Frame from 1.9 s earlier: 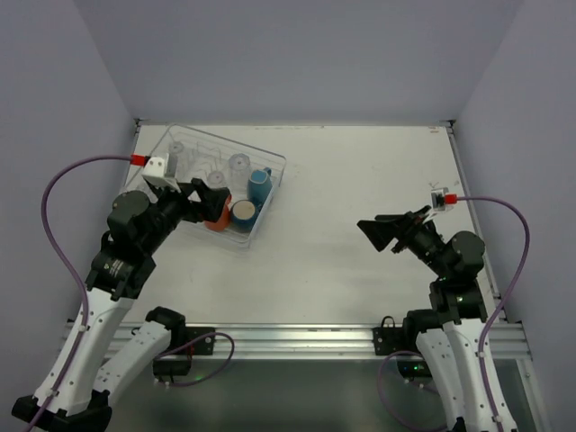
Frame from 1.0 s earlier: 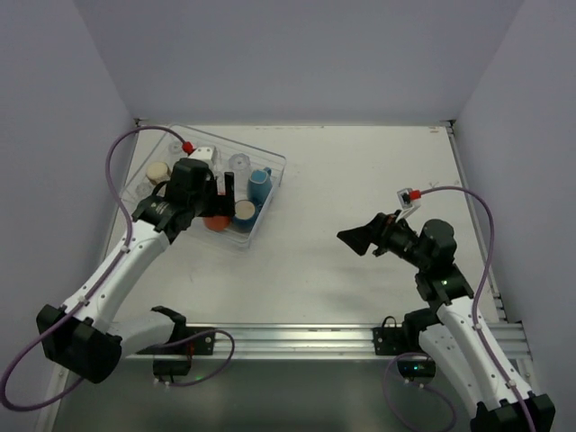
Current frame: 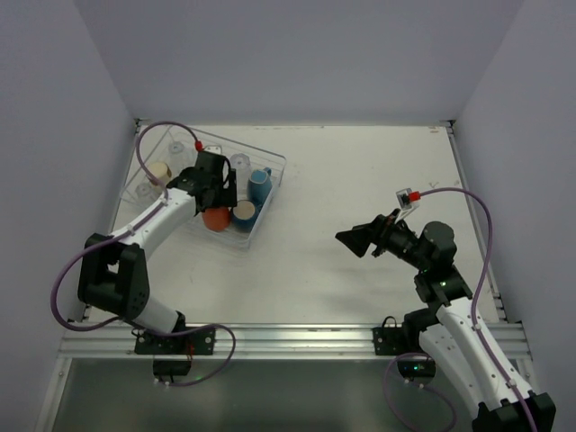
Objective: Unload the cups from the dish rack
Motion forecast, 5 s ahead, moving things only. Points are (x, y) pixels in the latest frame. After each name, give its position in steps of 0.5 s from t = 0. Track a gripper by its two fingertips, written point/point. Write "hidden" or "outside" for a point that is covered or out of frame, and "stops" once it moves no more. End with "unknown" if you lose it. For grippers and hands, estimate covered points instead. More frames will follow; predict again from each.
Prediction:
orange mug: (217, 214) (213, 207) (210, 200) (234, 190) (254, 188) (261, 190) (269, 201) (316, 169) (354, 172) (394, 175) (408, 174)
robot's left gripper: (200, 202)/(229, 200) (198, 203)/(222, 202) (188, 191)/(214, 188) (214, 178)/(236, 175) (232, 178)/(248, 176) (243, 180)/(254, 177) (245, 182)/(257, 180) (205, 190)/(232, 194) (220, 216)/(247, 223) (223, 216)/(250, 223) (225, 217)/(252, 224)
robot's right gripper: (337, 234)/(351, 228) (337, 234)/(350, 229) (317, 229)/(330, 227) (271, 204)/(280, 200) (265, 193)/(273, 193) (260, 198)/(260, 197) (269, 208)/(269, 207) (310, 172)/(311, 172) (349, 163)/(351, 163) (382, 170)/(384, 170) (392, 174)/(394, 174)

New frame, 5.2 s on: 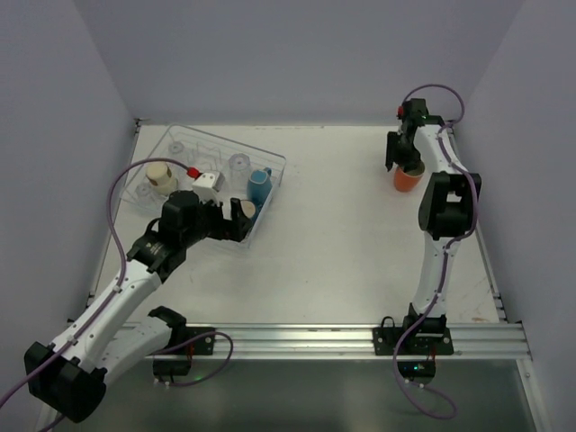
light blue mug: (259, 185) (259, 185) (259, 185) (259, 185) (259, 185) (258, 182) (255, 170) (260, 179) (276, 189) (283, 188) (297, 186)
robot's left gripper: (224, 216)/(252, 222) (228, 188)/(258, 189) (244, 174)/(272, 174) (246, 175)/(272, 176) (247, 175)/(272, 178) (250, 174)/(270, 177) (233, 151)/(257, 152) (235, 168)/(255, 167) (254, 179)/(269, 178) (257, 176)/(274, 176) (234, 172)/(259, 175)
robot's right gripper: (389, 169)/(404, 171) (392, 138)/(422, 143) (342, 188)/(368, 189) (338, 194)/(360, 194) (335, 195)/(357, 195) (334, 196)/(356, 195) (307, 192)/(320, 192) (291, 189)/(295, 191) (282, 197)/(280, 196) (284, 196)/(284, 196) (291, 195)/(291, 195)

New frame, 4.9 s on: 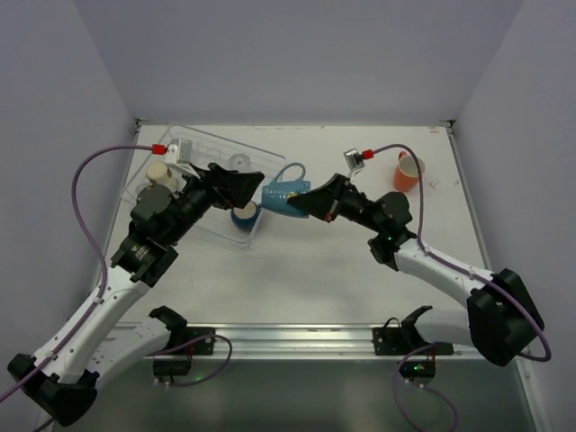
light blue mug: (286, 195) (347, 141) (365, 158) (372, 171) (372, 173) (373, 173) (373, 173) (373, 173) (373, 173) hidden hidden
round dark blue mug: (245, 214) (245, 214) (245, 214) (245, 214) (245, 214) (245, 214) (245, 214) (245, 214) (244, 213) (240, 209) (235, 201)
robot's left gripper: (239, 171)/(262, 173) (223, 202)/(251, 209) (218, 206)/(247, 215) (220, 207)/(249, 217) (220, 207)/(250, 217) (220, 210)/(250, 218) (224, 198)/(254, 202) (228, 201)/(256, 206) (230, 207)/(258, 212) (222, 206)/(251, 209) (221, 206)/(249, 208)
robot's right gripper: (289, 199)/(289, 199) (337, 145)/(339, 145) (355, 165)/(357, 165) (359, 172)/(361, 172) (360, 173)/(361, 173) (355, 171)/(367, 168) (354, 145)/(380, 143) (338, 181)/(360, 178) (333, 177)/(355, 174) (327, 180)/(349, 176) (319, 184)/(339, 178)

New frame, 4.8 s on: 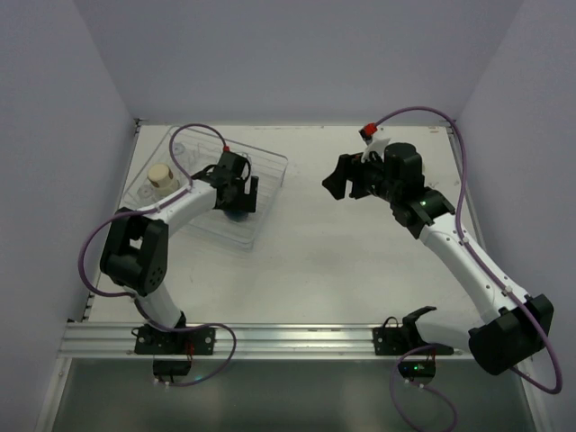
round dark blue mug: (237, 206) (232, 192) (243, 189) (255, 191) (262, 194) (281, 194) (315, 175) (325, 175) (328, 180) stops
robot's left gripper: (223, 207)/(251, 209) (208, 197)/(238, 197) (228, 192)/(251, 191) (251, 194)/(261, 198) (259, 199)/(265, 202) (258, 199)/(266, 204) (225, 191)/(249, 195) (199, 208)/(229, 210) (199, 209)/(230, 211) (200, 210)/(232, 212) (205, 195)/(237, 196)
robot's right gripper: (324, 182)/(345, 176) (303, 191)/(320, 185) (275, 205)/(280, 200) (276, 203)/(277, 199) (270, 204)/(269, 203) (280, 202)/(280, 201) (308, 175)/(308, 175) (313, 179)/(313, 179) (319, 183)/(319, 183) (317, 181)/(320, 180) (309, 162)/(333, 156)

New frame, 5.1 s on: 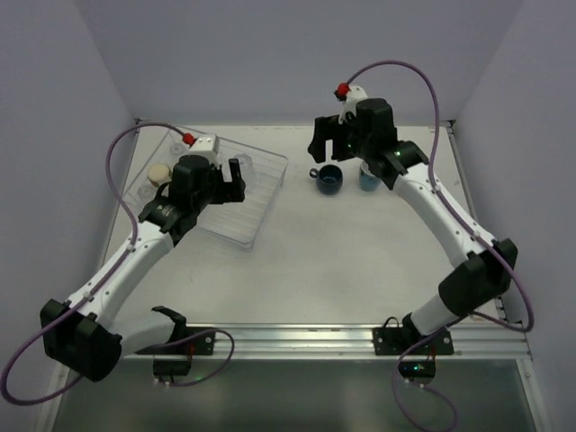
large clear glass: (242, 171) (242, 171) (242, 171) (241, 169) (243, 158) (256, 166) (271, 190) (274, 193) (285, 197) (330, 196) (406, 205)
robot's left gripper: (212, 184)/(244, 184) (229, 159)/(259, 162) (226, 165)/(254, 168) (231, 161)/(253, 164) (222, 141)/(247, 140) (241, 169)/(256, 170) (258, 183)/(264, 185) (261, 188)/(266, 190) (259, 194)/(269, 198) (235, 198)/(255, 205) (211, 215)/(239, 225)
robot's right gripper: (309, 149)/(336, 143) (302, 209)/(323, 199) (307, 207)/(328, 196) (304, 212)/(323, 201) (298, 202)/(314, 197) (294, 191)/(301, 190) (284, 199)/(285, 197) (279, 199)/(279, 199) (285, 202)/(285, 202) (337, 192)/(338, 192) (393, 202)/(394, 202)

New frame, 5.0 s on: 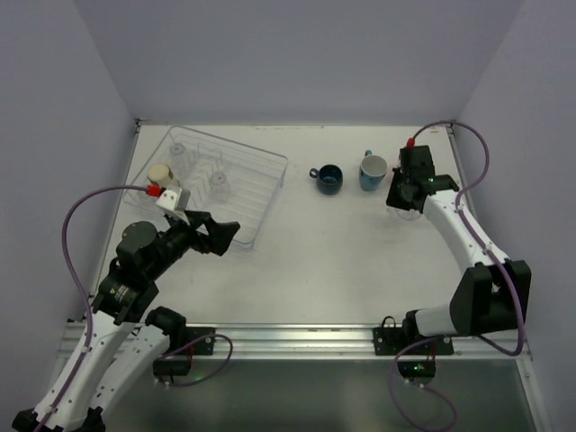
small clear glass: (220, 185) (220, 185) (220, 185) (220, 185) hidden hidden hidden (225, 166) (248, 193) (256, 206) (271, 206)
robot's left gripper: (211, 213)/(239, 223) (211, 219)/(239, 230) (211, 219)/(240, 229) (207, 202)/(239, 207) (210, 178)/(240, 175) (210, 182)/(235, 179) (209, 182)/(226, 180) (214, 166)/(231, 162) (245, 191)/(253, 191) (253, 203)/(254, 206) (248, 198)/(255, 203)
robot's right gripper: (391, 203)/(392, 203) (396, 198)/(397, 198) (391, 201)/(401, 203) (385, 163)/(413, 170) (341, 207)/(362, 208) (336, 209)/(354, 206) (332, 213)/(349, 209) (322, 213)/(337, 210) (279, 220)/(285, 215) (265, 205)/(268, 203) (263, 209)/(263, 209)

